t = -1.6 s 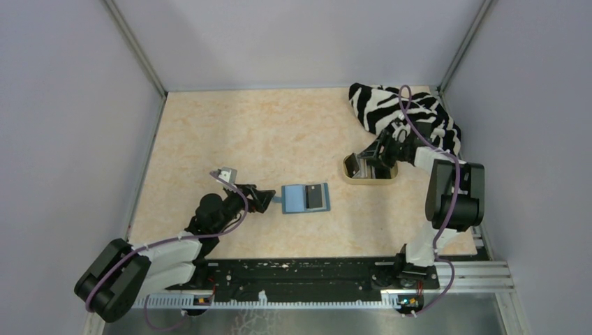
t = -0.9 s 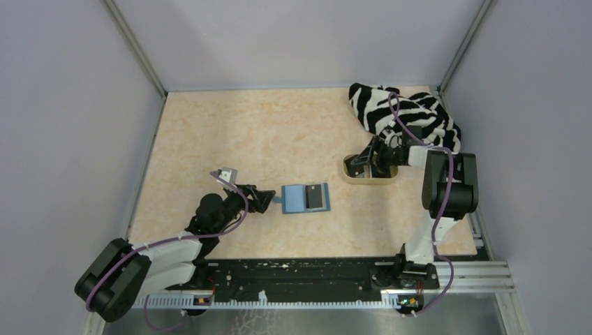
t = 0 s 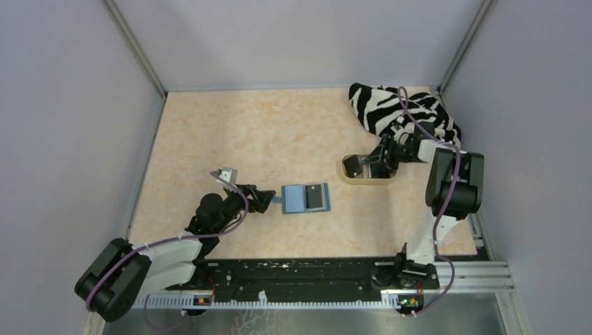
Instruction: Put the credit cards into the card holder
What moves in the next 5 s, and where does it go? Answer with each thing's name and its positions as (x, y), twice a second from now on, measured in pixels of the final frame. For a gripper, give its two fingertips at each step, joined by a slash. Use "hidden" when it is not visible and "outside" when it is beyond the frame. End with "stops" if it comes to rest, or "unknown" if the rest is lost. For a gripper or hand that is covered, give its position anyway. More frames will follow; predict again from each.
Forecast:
black credit card: (381, 167) (381, 166) (381, 165) (381, 164) (387, 160) (369, 153) (345, 152) (330, 161) (322, 166) (319, 168) (309, 185)
robot's left gripper: (256, 186)/(274, 191) (256, 186)/(274, 191) (257, 186)/(274, 191) (257, 186)/(275, 190) (257, 185)/(275, 190) (260, 180)/(273, 191) (275, 188)/(281, 198) (301, 181)/(307, 186) (317, 178)/(319, 179) (322, 182)/(322, 183) (310, 199)/(310, 199)
robot's right gripper: (363, 163)/(368, 167) (372, 164)/(374, 167) (380, 164)/(380, 164) (381, 161)/(382, 162) (387, 161)/(387, 161) (386, 145)/(386, 145) (334, 164)/(334, 164) (324, 164)/(324, 164) (318, 165)/(318, 165) (316, 167)/(316, 167) (315, 180)/(317, 166)

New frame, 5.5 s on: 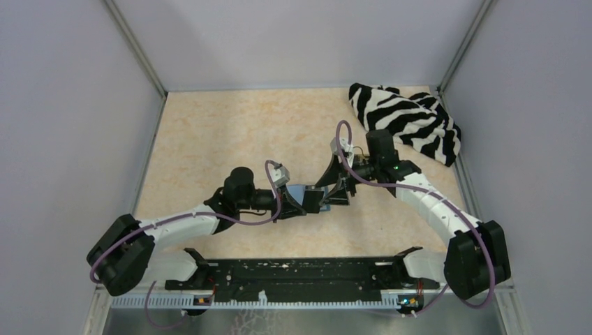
robot's left gripper: (306, 212)/(306, 212) (305, 215)/(305, 215) (305, 214)/(305, 214) (305, 212)/(305, 212) (305, 211)/(305, 211) (305, 211)/(305, 211) (295, 200)/(302, 215) (276, 202)/(291, 210) (281, 197)/(290, 199) (290, 199)/(295, 199) (289, 199)/(291, 199)
robot's right gripper: (318, 202)/(315, 186) (315, 201)/(314, 196) (314, 202)/(313, 200) (313, 202)/(313, 200) (313, 199)/(313, 199) (313, 200)/(312, 198) (312, 197)/(312, 197) stops

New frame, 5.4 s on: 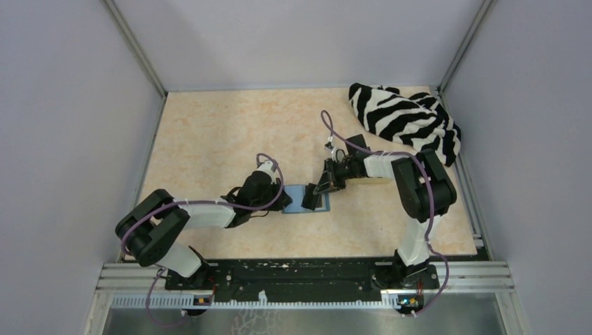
robot's left gripper: (289, 199)/(291, 199) (289, 199)/(291, 199) (289, 199)/(291, 199) (289, 199)/(291, 199) (289, 199)/(290, 199) (289, 199)/(290, 199) (290, 198)/(292, 198) (306, 201)/(309, 202) (315, 195)/(316, 195) (312, 195)/(314, 195) (307, 194)/(311, 194)

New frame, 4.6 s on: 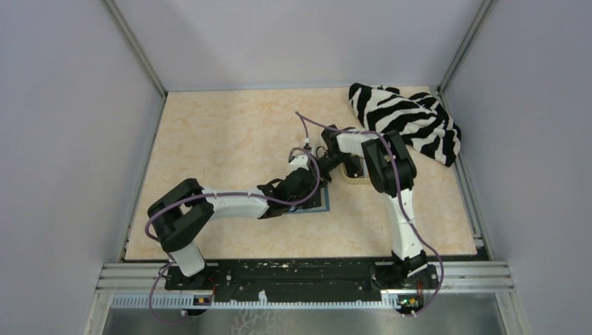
robot's left gripper: (312, 194)/(314, 194) (306, 194)/(309, 194) (304, 193)/(309, 193) (303, 192)/(308, 193) (307, 192)/(308, 192) (307, 192)/(307, 192) (303, 192)/(303, 192) (300, 188)/(309, 191) (273, 193)/(290, 198) (283, 203)/(287, 203) (282, 201)/(287, 200)
robot's right gripper: (303, 194)/(304, 195) (302, 193)/(304, 194) (302, 192)/(305, 193) (305, 188)/(308, 188) (311, 174)/(311, 174) (311, 177)/(312, 177) (311, 177)/(312, 177) (311, 171)/(312, 171) (304, 175)/(304, 172) (302, 195)/(302, 195) (301, 196)/(301, 196)

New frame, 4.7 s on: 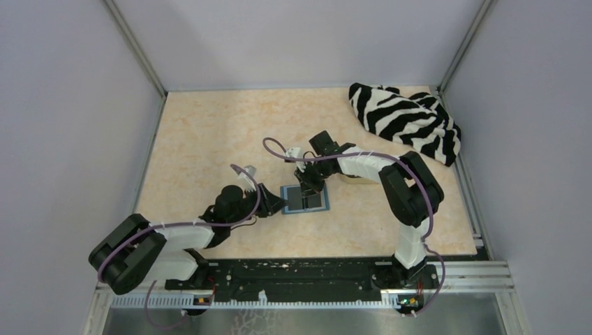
black credit card: (295, 198) (296, 198) (296, 197) (298, 197) (302, 196) (310, 195) stops
robot's left gripper: (284, 202)/(288, 201) (281, 202)/(287, 201) (285, 200)/(291, 200) (293, 199)/(299, 198) (307, 200)/(313, 199) (312, 192)/(318, 194) (315, 192)/(318, 193) (317, 185)/(321, 187) (286, 166)/(302, 178) stops
robot's right gripper: (301, 196)/(301, 196) (302, 195)/(302, 195) (302, 194)/(302, 194) (302, 194)/(302, 192) (324, 154)/(326, 153) (343, 138)/(352, 127) (343, 156)/(352, 146) (348, 154)/(356, 149) (359, 160)/(368, 160) (364, 165)/(375, 166) (362, 165)/(369, 167)

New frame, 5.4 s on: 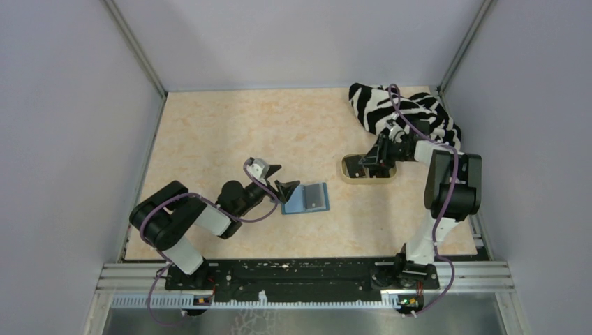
robot's right gripper: (360, 162)/(364, 164) (361, 161)/(365, 164) (361, 162)/(367, 165) (357, 164)/(362, 167) (355, 161)/(359, 164) (352, 161)/(355, 164) (347, 166)/(351, 169) (361, 160)/(368, 161) (356, 165)/(362, 168) (351, 163)/(355, 166) (345, 169)/(351, 172)

